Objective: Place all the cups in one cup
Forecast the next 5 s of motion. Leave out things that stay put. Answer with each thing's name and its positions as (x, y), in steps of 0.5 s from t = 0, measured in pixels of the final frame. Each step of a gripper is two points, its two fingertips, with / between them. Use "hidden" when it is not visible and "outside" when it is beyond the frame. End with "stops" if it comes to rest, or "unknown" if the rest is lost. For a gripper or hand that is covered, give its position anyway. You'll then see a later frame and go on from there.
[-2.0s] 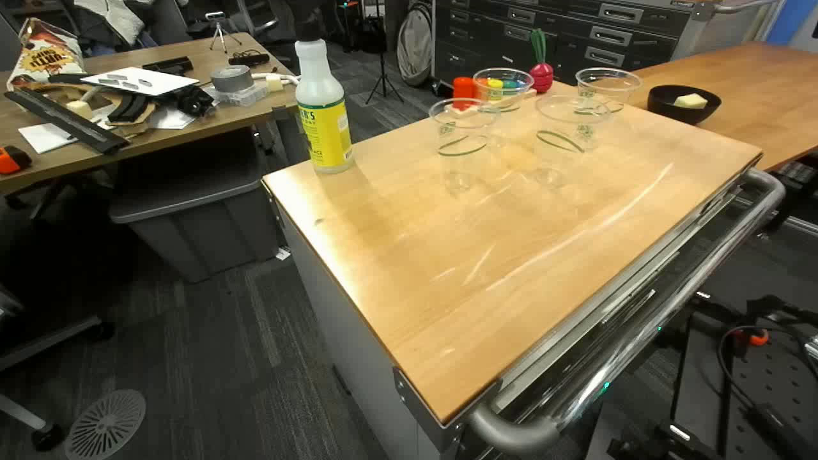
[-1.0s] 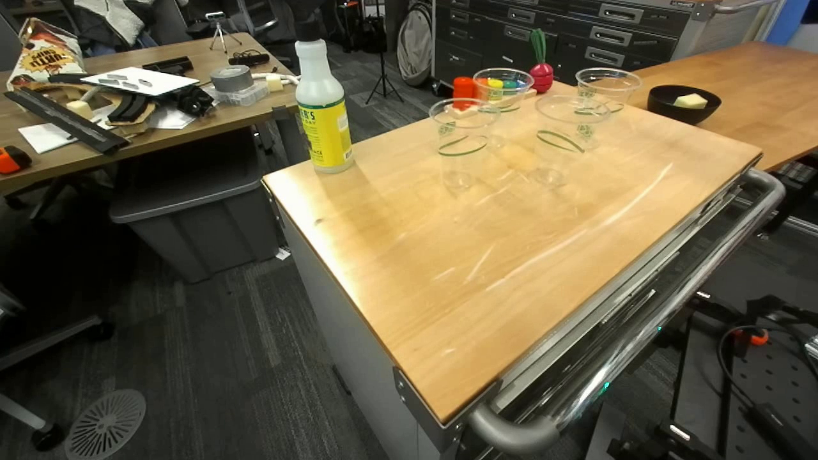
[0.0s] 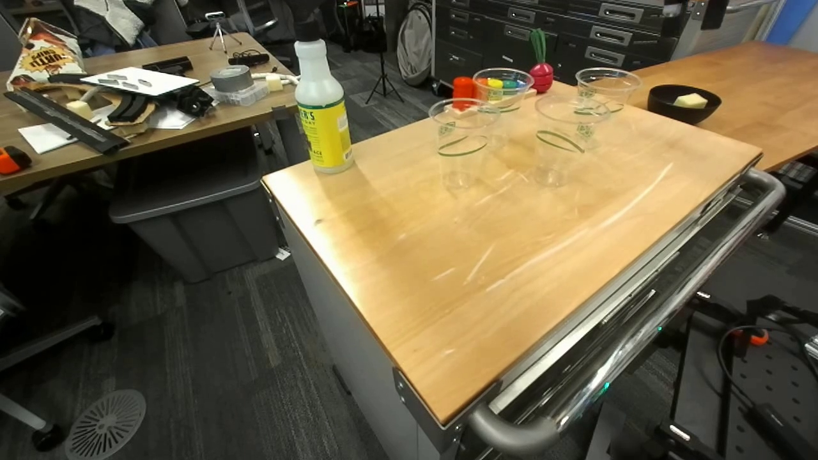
clear plastic cup: (599, 107) (599, 107) (601, 107) (603, 107) (604, 104) (627, 67) (614, 21) hidden (513, 6) (516, 17) (521, 34)
gripper: (708, 32)/(671, 41) (674, 64)/(637, 72) (654, 82)/(619, 84) (634, 94)/(622, 95) (632, 91)/(629, 91) (655, 66)/(652, 66) outside outside outside outside (548, 19)/(546, 18)

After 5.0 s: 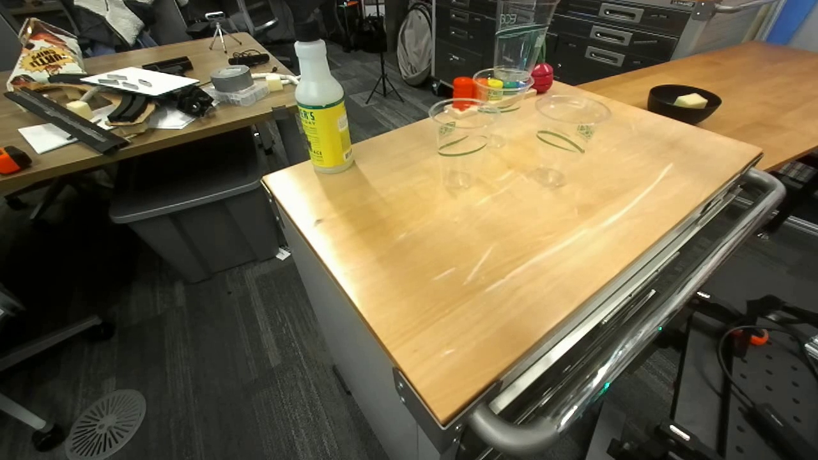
clear plastic cup: (521, 34) (512, 66) (501, 101) (501, 101) (501, 101) (501, 101) (501, 101) (504, 99) (507, 96) (525, 86) (555, 38)
clear plastic cup: (500, 107) (501, 106) (501, 106) (501, 106) (501, 106) (501, 106) (501, 106) (504, 104) (507, 101) (523, 91) (553, 45)
gripper: (548, 19)/(546, 18) (543, 38)/(540, 37) (556, 37)/(533, 32) (576, 27)/(542, 31) (565, 27)/(529, 34) (550, 37)/(514, 45) (538, 57)/(503, 68) (534, 81)/(512, 89) (530, 83)/(527, 84) (548, 74)/(545, 76) (580, 24)/(577, 25)

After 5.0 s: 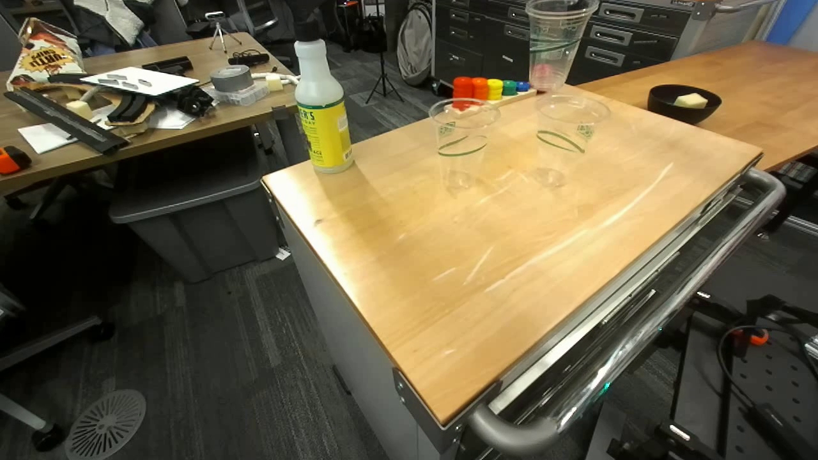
clear plastic cup: (555, 38) (573, 44) (591, 50) (590, 75) (576, 112) (579, 125) (570, 126) (567, 127) (569, 127) (570, 127) (580, 118)
clear plastic cup: (553, 45) (571, 51) (589, 58) (588, 82) (574, 117) (577, 130) (569, 131) (566, 132) (567, 132) (569, 132) (579, 123)
clear plastic cup: (562, 141) (562, 141) (562, 141) (564, 139) (566, 137) (574, 136) (567, 136) (565, 137) (566, 137) (567, 137) (578, 128)
gripper: (580, 24)/(577, 25) outside (616, 21)/(613, 21) (622, 46)/(620, 47) (620, 57)/(615, 58) (616, 51)/(599, 59) (617, 48)/(595, 62) (614, 55)/(591, 71) (604, 77)/(582, 94) (597, 104)/(584, 115) (598, 99)/(596, 101)

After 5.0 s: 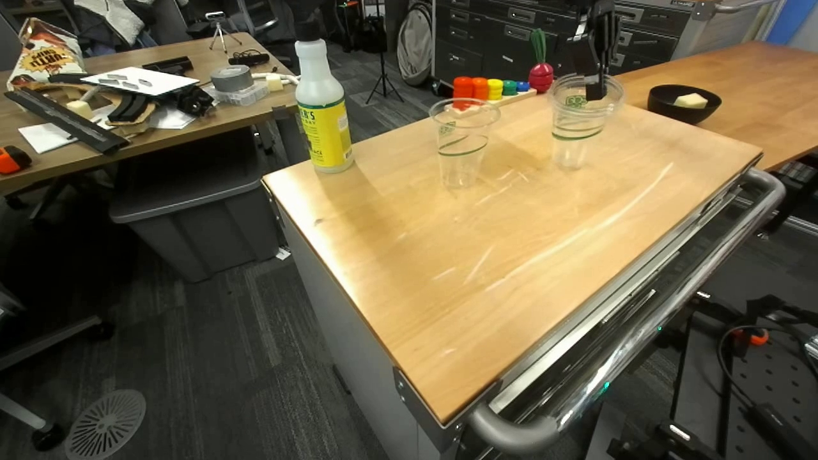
clear plastic cup: (580, 118) (592, 101) (557, 70) (518, 38) (493, 31) (481, 45) (469, 59) (458, 76) (461, 89) (472, 98) (469, 109)
clear plastic cup: (579, 123) (591, 107) (555, 77) (517, 46) (492, 39) (480, 53) (469, 67) (458, 83) (461, 96) (471, 104) (469, 115)
clear plastic cup: (578, 128) (588, 113) (554, 85) (516, 55) (492, 48) (480, 62) (469, 75) (458, 90) (460, 102) (470, 111) (468, 121)
gripper: (598, 99)/(596, 101) (614, 83)/(612, 84) outside outside (512, 13)/(509, 12) (504, 9)/(501, 7) (497, 37)/(494, 36) (483, 61)/(480, 60) (485, 76)/(483, 76) (496, 84)/(494, 84) (491, 87)/(485, 87)

